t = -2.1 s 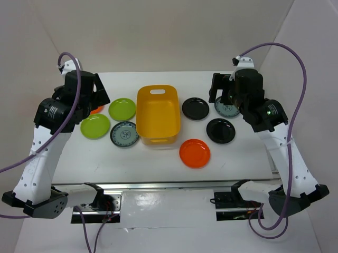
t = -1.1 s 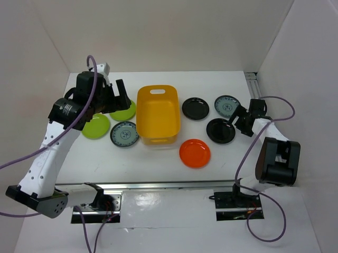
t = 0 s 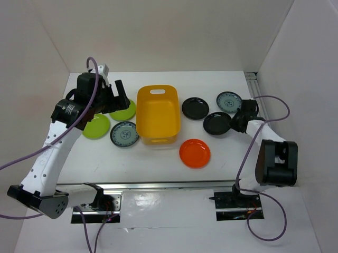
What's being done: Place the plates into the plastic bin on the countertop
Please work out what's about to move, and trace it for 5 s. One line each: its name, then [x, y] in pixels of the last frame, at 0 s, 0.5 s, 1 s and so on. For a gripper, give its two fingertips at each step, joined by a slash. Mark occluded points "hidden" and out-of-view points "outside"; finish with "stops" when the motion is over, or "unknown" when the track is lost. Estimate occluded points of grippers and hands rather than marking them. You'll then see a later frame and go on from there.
black plate: [218, 123] [200, 94] [169, 96] [158, 105] [157, 109] stops
green plate: [95, 126] [95, 126] [95, 126] [95, 126] [95, 126] [95, 126] [95, 126] [96, 126] [98, 111] [113, 89] [158, 96]
robot's left gripper: [110, 105]/[129, 101] [99, 108]/[117, 99] [85, 127]/[98, 114] [83, 140]/[93, 125] [86, 144]/[96, 130] [85, 149]/[94, 135] [86, 147]/[92, 133] [89, 137]/[89, 135] [86, 133]/[86, 133] [106, 88]/[106, 88] [147, 99]/[147, 99]
robot's right gripper: [231, 126]/[231, 126] [223, 92]/[223, 92] [177, 102]/[177, 102] [170, 101]/[170, 101] [155, 100]/[168, 98] [141, 89]/[157, 84] [163, 98]/[179, 91] [167, 103]/[183, 97] [171, 99]/[188, 92] [178, 89]/[197, 85] [195, 77]/[216, 76]

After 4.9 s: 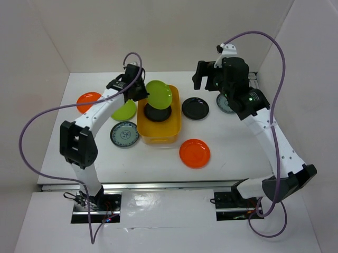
green plate: [158, 95] [158, 102] [158, 109] stops
black plate: [195, 109] [195, 109] [195, 109] [195, 109] [195, 109] [193, 107] [198, 85] [160, 82] [158, 104] [159, 109] [158, 110]
robot's left gripper: [146, 96]/[146, 96] [147, 101]/[147, 101] [142, 106]/[156, 103] [139, 88]/[156, 83] [100, 105]/[115, 95] [93, 107]/[107, 97] [87, 115]/[101, 103] [77, 115]/[90, 102] [77, 112]/[89, 99] [82, 122]/[93, 110] [84, 125]/[92, 112]
robot's right gripper: [193, 77]/[214, 76] [196, 78]/[217, 77] [194, 88]/[214, 87] [205, 116]/[219, 122] [200, 111]/[210, 116] [204, 112]/[204, 112] [213, 82]/[213, 82] [176, 78]/[176, 78] [167, 97]/[167, 97] [153, 94]/[170, 91] [146, 90]/[163, 82]

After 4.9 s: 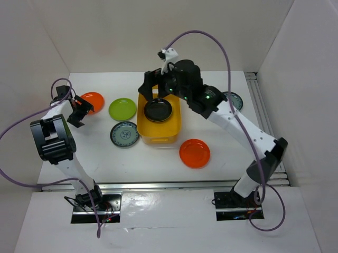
orange plate: [90, 103] [91, 103] [91, 102] [95, 99] [97, 86] [146, 87] [156, 106] [157, 107] stops
orange plate: [195, 153] [195, 153] [195, 153] [195, 153] [195, 153] [195, 153] [195, 153] [195, 153] [195, 153] [195, 153] [198, 144]
robot's left gripper: [83, 124]/[92, 111] [88, 121]/[92, 108] [92, 114]/[93, 109] [92, 110]/[92, 108] [88, 99]/[89, 98] [131, 88]/[131, 88] [143, 107]/[144, 107] [142, 105]/[154, 101] [157, 99]/[171, 95] [122, 88]/[139, 82] [92, 114]/[107, 104]
robot's right gripper: [139, 89]/[157, 81] [151, 108]/[168, 99] [157, 104]/[173, 97] [156, 101]/[172, 94] [162, 97]/[179, 91] [208, 98]/[226, 100] [213, 123]/[230, 126] [211, 130]/[228, 135] [208, 148]/[222, 158] [203, 156]/[213, 162] [204, 157]/[204, 157]

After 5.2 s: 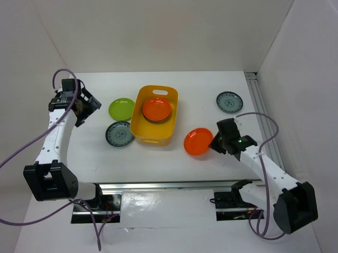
orange plate: [199, 142] [186, 101] [164, 101] [158, 102] [156, 109] stops
blue patterned plate: [120, 134] [120, 134] [120, 134] [120, 134] [120, 134] [120, 134] [118, 133] [119, 109] [140, 99] [152, 105] [156, 108]
robot's left gripper: [84, 121]/[98, 108] [94, 139]/[105, 126] [102, 148]/[113, 136] [104, 147]/[114, 134] [107, 145]/[116, 135] [109, 144]/[112, 140] [108, 142]/[109, 141] [97, 109]/[98, 108] [133, 103]/[134, 103] [142, 101]/[145, 100] [150, 98]/[163, 93]
robot's right gripper: [210, 145]/[210, 146] [195, 101]/[196, 101] [172, 93]/[173, 93] [170, 100]/[170, 100] [144, 97]/[160, 96] [144, 76]/[162, 74] [156, 74]/[173, 73] [168, 67]/[185, 67] [197, 75]/[214, 79] [206, 80]/[223, 84] [231, 109]/[243, 121]

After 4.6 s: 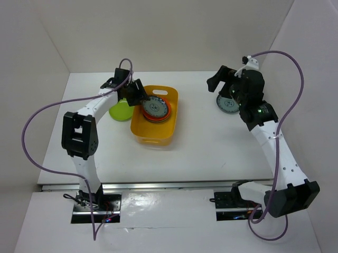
blue patterned plate: [230, 102] [230, 102] [230, 102] [229, 102] [225, 101] [203, 83] [170, 92] [157, 106] stops
green plate: [123, 109] [123, 109] [123, 109] [123, 109] [123, 109] [123, 109] [123, 109] [123, 109] [123, 109] [123, 108] [124, 93]
robot's left gripper: [141, 104]/[150, 99] [146, 93]/[160, 89] [107, 109]/[119, 100] [106, 107]/[119, 98] [105, 110]/[118, 100] [97, 117]/[109, 105] [100, 115]/[111, 104] [103, 119]/[113, 109] [106, 120]/[114, 111] [113, 114]/[113, 114] [104, 100]/[104, 100]
robot's right gripper: [209, 80]/[227, 85] [235, 115]/[245, 128] [232, 110]/[240, 121] [234, 111]/[236, 113] [236, 109]/[236, 109] [220, 83]/[220, 83] [176, 96]/[176, 96] [160, 95]/[173, 95] [147, 93]/[161, 90] [165, 87]/[180, 85] [180, 94]/[194, 94]

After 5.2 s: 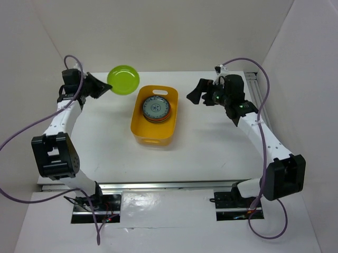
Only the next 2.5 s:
green plate: [123, 80] [155, 97] [159, 105] [157, 106] stops
robot's left gripper: [111, 86]/[111, 86] [141, 100]/[141, 100] [146, 103]/[146, 103] [140, 102]/[151, 96] [90, 69]/[107, 59] [63, 113]/[79, 99]
robot's right gripper: [187, 96]/[201, 96] [190, 99]/[204, 99] [190, 100]/[203, 100] [187, 100]/[200, 101] [210, 89]/[229, 92] [233, 96]/[255, 99]

